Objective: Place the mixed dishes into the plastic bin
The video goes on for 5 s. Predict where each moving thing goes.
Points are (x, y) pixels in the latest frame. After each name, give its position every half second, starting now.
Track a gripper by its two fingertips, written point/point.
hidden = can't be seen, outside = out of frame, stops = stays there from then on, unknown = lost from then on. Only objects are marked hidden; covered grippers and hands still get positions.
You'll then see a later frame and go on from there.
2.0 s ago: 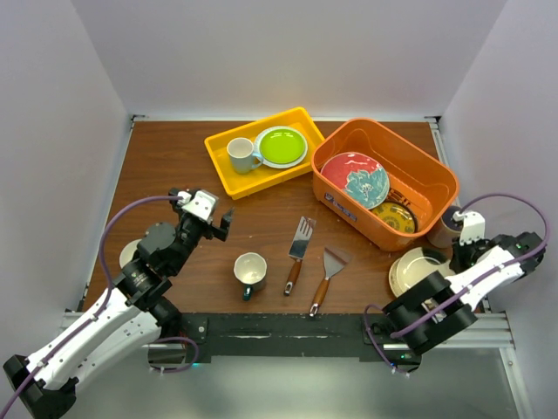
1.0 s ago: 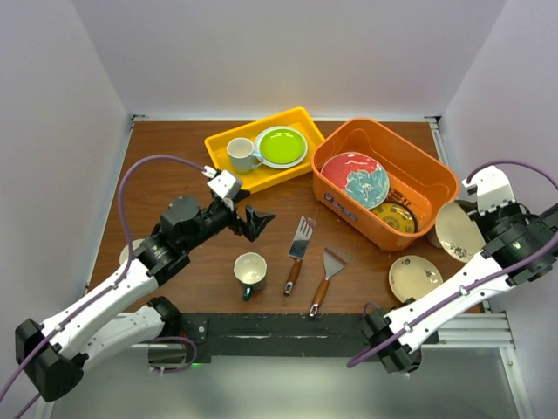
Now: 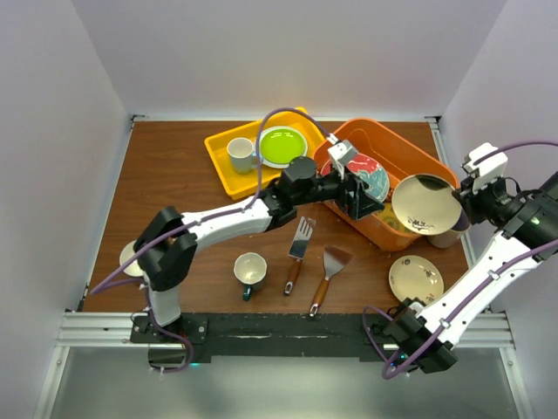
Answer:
cream plate with dark patch: (426, 204) (407, 215) (374, 228) (325, 234) (310, 226) (308, 219) (306, 215) (329, 185) (366, 148) (366, 157) (361, 169)
robot's left gripper: (369, 186)/(384, 206) (390, 195)/(392, 198) (361, 207)/(362, 207) (296, 220)/(296, 220) (285, 214)/(285, 215) (282, 210)/(283, 210) (277, 208)/(277, 208) (262, 192)/(285, 204) (223, 176)/(254, 194) (209, 195)/(240, 212) (206, 195)/(237, 212)
robot's right gripper: (455, 191)/(456, 190) (433, 198)/(434, 197) (391, 212)/(399, 204) (339, 233)/(346, 211) (315, 226)/(323, 206) (305, 221)/(315, 207) (311, 211)/(312, 210) (338, 182)/(339, 181) (377, 148)/(378, 148) (377, 159)/(379, 159) (366, 176)/(367, 176)

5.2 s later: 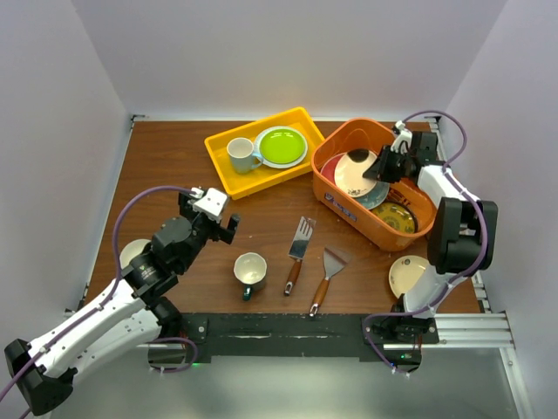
robot's right gripper: (365, 176)/(367, 176) (365, 180)/(378, 182) (368, 184)/(392, 183) (377, 178)/(405, 169) (372, 179)/(398, 164) (366, 188)/(388, 168) (364, 195)/(385, 173) (364, 200)/(383, 176) (363, 203)/(382, 179) stops

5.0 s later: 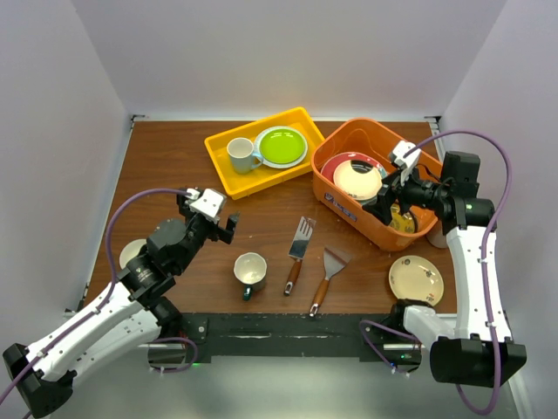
robot's left gripper: (207, 193)/(238, 211) (207, 193)/(238, 211) (208, 194)/(239, 211) (208, 194)/(239, 212) (209, 194)/(239, 212) (209, 194)/(240, 212) (209, 194)/(240, 212) (211, 194)/(241, 213) (218, 198)/(247, 216) (231, 206)/(257, 223) (240, 212)/(264, 229)
robot's right gripper: (363, 206)/(382, 181) (364, 209)/(382, 184) (364, 212)/(382, 186) (364, 214)/(382, 188) (365, 216)/(382, 189) (365, 217)/(383, 191) (366, 220)/(383, 193) (368, 221)/(386, 193) (370, 223)/(388, 195) (372, 223)/(391, 195) (373, 223)/(392, 196)

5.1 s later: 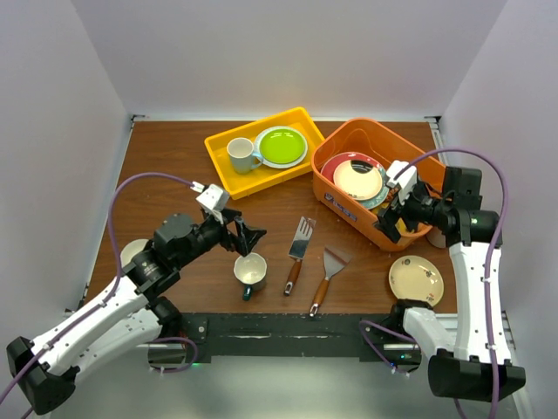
robot's left gripper: (241, 213)/(265, 229) (248, 217)/(270, 234) (254, 222)/(274, 240) (272, 236)/(290, 256) (292, 253)/(312, 274) (299, 257)/(320, 279) (271, 223)/(295, 243) (233, 201)/(261, 220) (226, 205)/(254, 223) stops
robot's right gripper: (373, 224)/(392, 196) (377, 230)/(396, 202) (378, 240)/(394, 210) (379, 245)/(394, 214) (379, 245)/(395, 215) (384, 247)/(402, 217) (402, 249)/(429, 223) (415, 253)/(447, 233) (428, 259)/(462, 244) (440, 270)/(472, 257) (434, 279)/(462, 263)

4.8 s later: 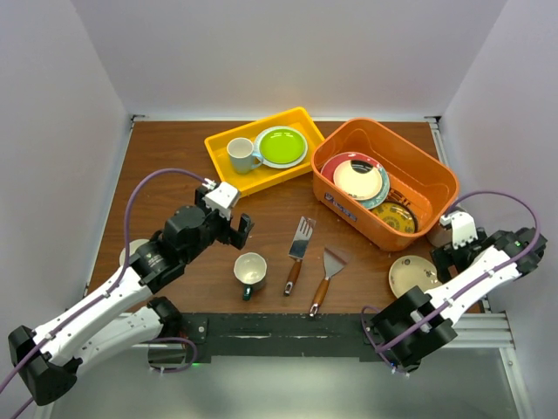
robot's right gripper: (439, 277)/(468, 263) (433, 281)/(460, 265) (430, 283)/(457, 267) (428, 283)/(455, 267) (427, 284)/(453, 268) (427, 284)/(453, 269) (427, 285)/(453, 269) (426, 285)/(452, 271) (426, 291)/(449, 280) (430, 288)/(438, 284) (439, 279)/(439, 279)

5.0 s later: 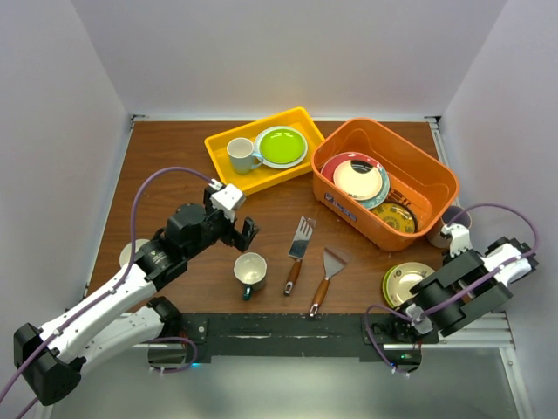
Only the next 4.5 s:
cream plate with small floral motifs: (413, 286) (418, 281) (437, 268) (453, 249) (446, 226) (413, 213) (393, 217) (360, 220) (322, 222) (288, 224)
robot's left gripper: (234, 206)/(259, 227) (242, 209)/(265, 230) (251, 211)/(272, 234) (272, 203)/(290, 226) (325, 178)/(337, 201) (369, 187)/(378, 212) (382, 201)/(382, 202) (348, 208)/(348, 209) (281, 217)/(281, 218) (269, 217)/(270, 218)
robot's right gripper: (439, 278)/(439, 278) (443, 270)/(444, 269) (456, 258)/(457, 258) (482, 234)/(483, 234) (471, 206)/(471, 206) (436, 196)/(437, 196) (416, 199)/(416, 198) (391, 215)/(411, 192) (360, 233)/(370, 208) (327, 238)/(333, 213)

